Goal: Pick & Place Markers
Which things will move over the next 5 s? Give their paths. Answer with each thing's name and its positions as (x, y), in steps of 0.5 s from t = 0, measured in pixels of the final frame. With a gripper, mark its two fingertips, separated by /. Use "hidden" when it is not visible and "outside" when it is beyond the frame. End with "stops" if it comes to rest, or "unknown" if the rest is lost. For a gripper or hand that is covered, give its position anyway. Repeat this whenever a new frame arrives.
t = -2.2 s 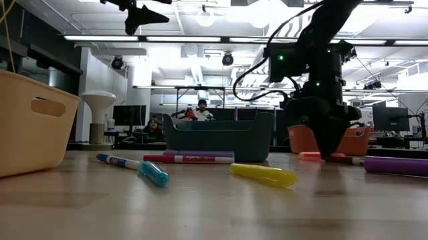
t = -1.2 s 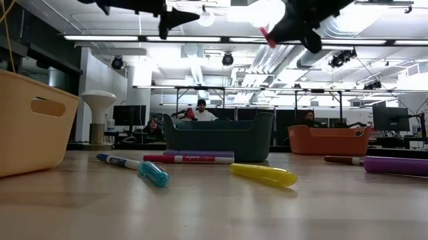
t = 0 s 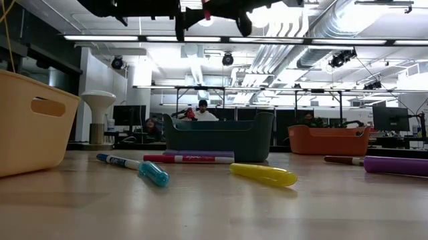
orange highlighter: (205, 5) (206, 7) (206, 8) (206, 10) (200, 19) (159, 33) (77, 36) (14, 30) (1, 24) hidden hidden
robot's left gripper: (214, 10)/outside (214, 10)/outside (214, 6)/(214, 5) (214, 6)/(214, 5) (214, 11)/(214, 10) (176, 35)/(176, 34) (97, 38)/(97, 37) (10, 32)/(8, 30) outside outside outside
robot's right gripper: (204, 7)/(205, 9) (205, 12)/(205, 14) (205, 14)/(206, 16) (205, 13)/(206, 17) (214, 16)/(218, 27) (245, 41)/(250, 50) (246, 43)/(252, 52) (245, 43)/(252, 52) (246, 43)/(252, 52) (253, 47)/(257, 55) (264, 42)/(266, 51)

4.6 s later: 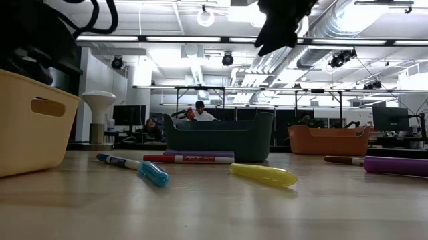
robot's left gripper: outside outside outside (63, 72)/(61, 68) (125, 39)/(126, 35) (140, 21)/(140, 14) (140, 18)/(141, 11) stops
robot's right gripper: (255, 46)/(259, 54) (266, 42)/(267, 50) (270, 43)/(271, 52) (281, 49)/(287, 58) (326, 93)/(337, 98) (368, 132)/(376, 135) (377, 136)/(385, 141) (393, 177)/(400, 174) (392, 182)/(398, 177) (395, 182)/(399, 180) (401, 182)/(402, 181)

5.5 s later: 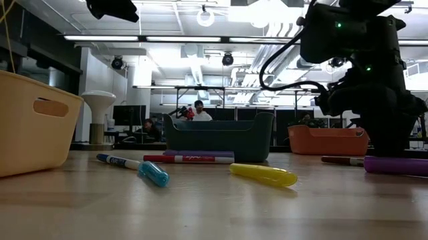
brown-capped white marker: (364, 162) (349, 144) (304, 101) (258, 88) (234, 114) hidden hidden hidden hidden hidden hidden
robot's left gripper: (138, 18)/(137, 11) (137, 21)/(135, 14) (128, 18)/(127, 12) (117, 25)/(116, 19) (113, 23)/(113, 16) (110, 21)/(110, 14) (110, 22)/(110, 15) (109, 24)/(110, 17) (108, 25)/(110, 17) (108, 25)/(109, 17) (106, 24)/(106, 16)
robot's right gripper: (399, 179)/(400, 179) (385, 156)/(386, 155) (330, 99)/(330, 100) (267, 84)/(268, 84) (241, 119)/(241, 119) (236, 134)/(236, 134) (236, 132)/(238, 133) (240, 106)/(243, 107) (262, 77)/(266, 78) (333, 70)/(341, 73) (413, 79)/outside

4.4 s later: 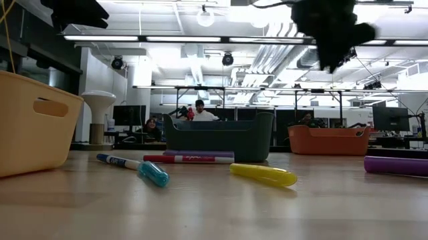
robot's right gripper: (322, 71)/(330, 73) (399, 77)/(413, 79) outside outside outside outside outside outside outside outside outside

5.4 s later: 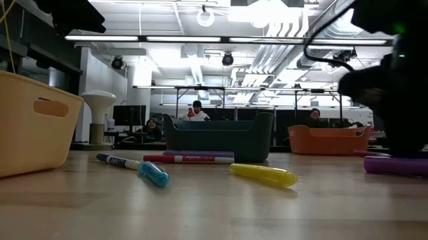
dark-capped white marker: (391, 157) (322, 109) (265, 88) (231, 116) (225, 131) hidden hidden hidden hidden hidden hidden
robot's right gripper: (395, 162)/(397, 163) (311, 108)/(312, 109) (256, 73)/(257, 73) (237, 111)/(238, 112) (231, 132)/(231, 132) (227, 135)/(227, 135) (226, 129)/(227, 130) (219, 92)/(224, 94) (244, 77)/(248, 79) (278, 78)/(281, 79) (388, 87)/(392, 91)

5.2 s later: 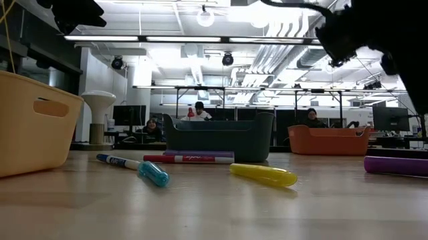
thick purple marker: (409, 167) (409, 167) (409, 167) (409, 167) (409, 167) (410, 167) (408, 155) (384, 118) (349, 108) (335, 118) (333, 122)
robot's left gripper: (106, 23)/(104, 13) (106, 23)/(104, 13) (106, 23)/(104, 13) (97, 25)/(92, 15) (97, 25)/(92, 15) (97, 25)/(93, 15) (99, 23)/(95, 13) (106, 19)/(103, 8) (110, 18)/(109, 8) (114, 17)/(114, 7) (114, 17)/(115, 7)
robot's right gripper: (418, 103)/(421, 110) (425, 160)/outside outside outside outside outside outside (378, 113)/(381, 114) (343, 112)/(345, 112) (324, 123)/(325, 123) (324, 126)/(323, 125)

